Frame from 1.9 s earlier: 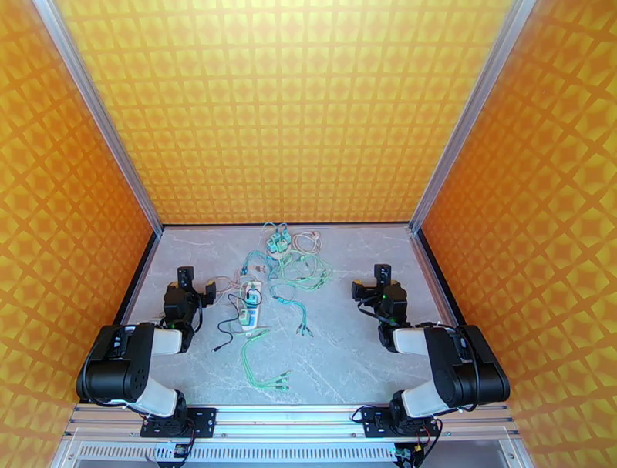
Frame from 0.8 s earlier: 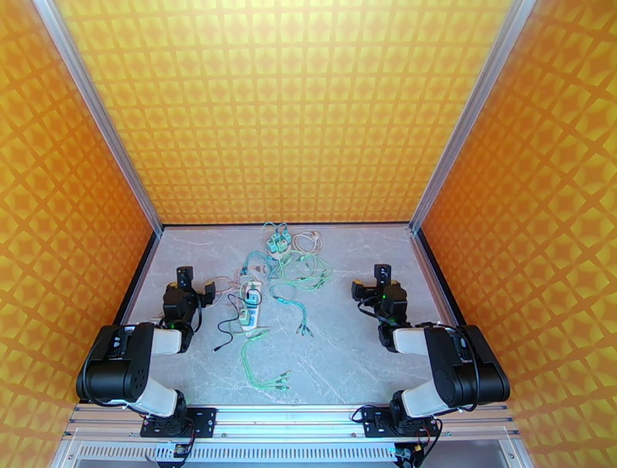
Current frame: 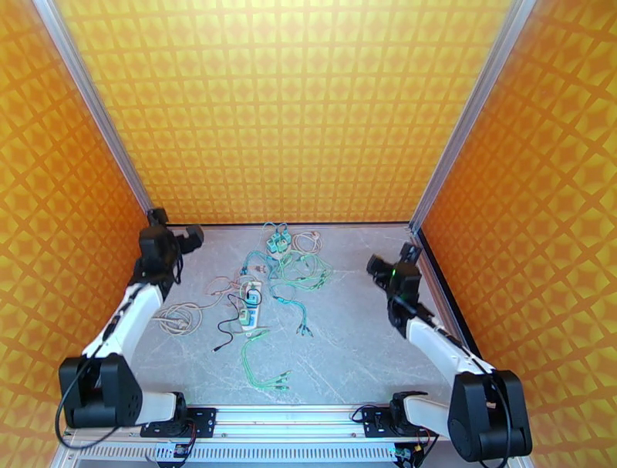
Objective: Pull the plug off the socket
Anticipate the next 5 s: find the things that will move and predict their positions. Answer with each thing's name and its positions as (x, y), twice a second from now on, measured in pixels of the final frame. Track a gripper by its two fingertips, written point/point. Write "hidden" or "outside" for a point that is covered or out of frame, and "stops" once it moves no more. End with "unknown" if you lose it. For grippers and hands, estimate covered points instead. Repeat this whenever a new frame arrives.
round pink power socket: (279, 247) (279, 247) (279, 247) (291, 253) (324, 269) (325, 270) (324, 270) (324, 270) (323, 275) (322, 281) (321, 287)
teal plug with green cable: (273, 246) (273, 246) (273, 246) (286, 252) (326, 269) (328, 270) (327, 270) (327, 270) (326, 276) (326, 282) (325, 288)
light green plug: (282, 246) (282, 246) (282, 246) (296, 250) (331, 260) (333, 260) hidden hidden hidden hidden hidden
teal plug with teal cable: (276, 237) (276, 237) (276, 237) (288, 243) (318, 262) (319, 263) (319, 263) (318, 264) (317, 270) (317, 276) (316, 282)
teal plug with teal cable: (286, 237) (286, 237) (286, 237) (298, 242) (323, 253) (323, 253) (323, 253) (323, 253) (322, 259) (321, 265) (320, 271)
teal cable bundle: (276, 284) (276, 284) (276, 284) (281, 287) (294, 304) (300, 314) (300, 314) (300, 314) (300, 316) stops
green cable bundle: (305, 271) (305, 271) (305, 271) (311, 275) (351, 293) (354, 295) (355, 295) (356, 296) (356, 298) stops
left gripper: (149, 234)/(194, 228) (205, 226)/(236, 222) (245, 232)/(261, 231) (272, 235)/(281, 244) (305, 255)/(313, 267) (293, 237)/(307, 255) (272, 237)/(291, 254) (251, 238)/(276, 253) (266, 247)/(287, 263) (282, 257)/(299, 272) (298, 267)/(310, 281)
right gripper: (372, 257)/(411, 269) (362, 248)/(400, 261) (360, 247)/(399, 260) (356, 249)/(394, 261) (356, 249)/(394, 261) (349, 255)/(383, 266) (335, 263)/(358, 267) (321, 272)/(333, 268) (320, 278)/(332, 274) (320, 284)/(331, 280) (319, 290)/(331, 286)

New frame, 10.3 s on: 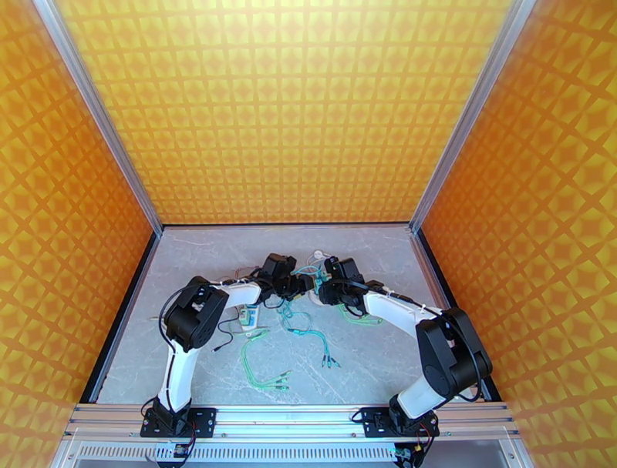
teal plug with green cable: (327, 294) (327, 294) (327, 294) (328, 294) (328, 294) (334, 291) (350, 283) (373, 269) (376, 263) stops
left gripper: (302, 271)/(312, 288) (305, 269)/(314, 288) (307, 270)/(316, 289) (308, 272)/(316, 290) (308, 272)/(315, 291) (308, 272)/(315, 291) (308, 272)/(315, 291) (308, 268)/(316, 286) (308, 261)/(321, 281) (306, 255)/(320, 276) (292, 249)/(307, 269)
right gripper: (321, 296)/(333, 292) (321, 296)/(333, 292) (322, 296)/(333, 292) (322, 296)/(334, 292) (322, 296)/(334, 292) (328, 292)/(340, 289) (344, 285)/(356, 281) (367, 271)/(378, 266) (371, 264)/(381, 259) (365, 259)/(378, 259) (359, 255)/(377, 258)

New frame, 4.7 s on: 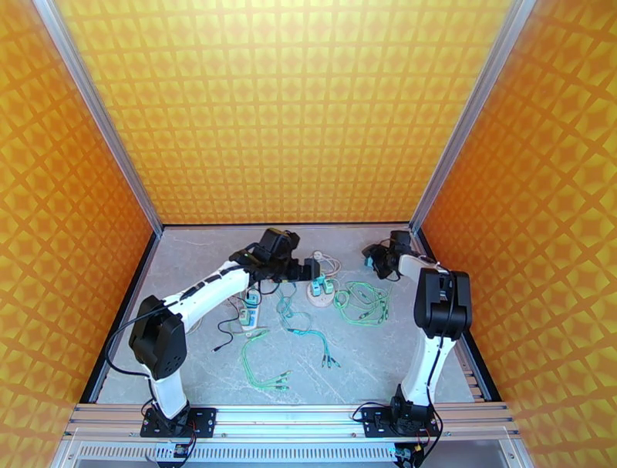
left gripper: (302, 250)/(317, 272) (285, 247)/(301, 268) (283, 260)/(297, 281) (289, 263)/(303, 283) (295, 266)/(308, 285) (301, 270)/(312, 288) stops
right gripper: (363, 255)/(380, 260) (356, 254)/(375, 257) (334, 275)/(347, 267) (329, 281)/(342, 273) (325, 287)/(337, 280) (324, 290)/(333, 283) (321, 291)/(330, 284) stops

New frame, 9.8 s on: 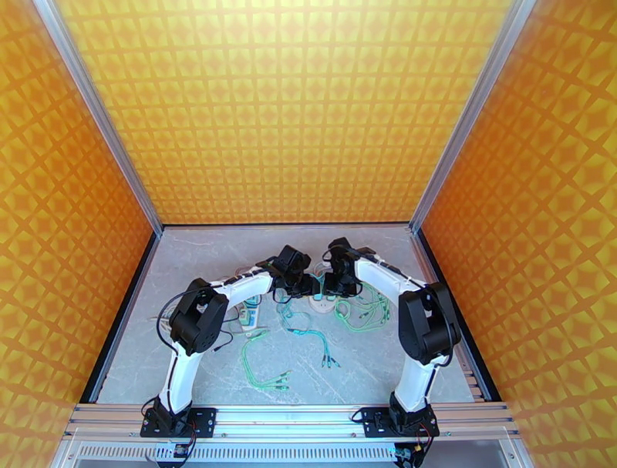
light green plug: (331, 294) (329, 289) (341, 292) (364, 308) (370, 318) stops
green cable bundle: (363, 310) (363, 308) (366, 309) (372, 315) (375, 320) (376, 322) stops
left gripper: (313, 274)/(317, 292) (314, 274)/(317, 292) (314, 274)/(318, 292) (314, 274)/(319, 292) (315, 278)/(320, 294) (316, 284)/(322, 298) (316, 290)/(322, 298) stops
right gripper: (327, 296)/(335, 290) (325, 291)/(334, 285) (336, 294)/(345, 288) (359, 310)/(369, 304) (366, 314)/(380, 313) (362, 300)/(382, 306) (350, 293)/(367, 299) (335, 296)/(345, 286) (328, 299)/(335, 287) stops

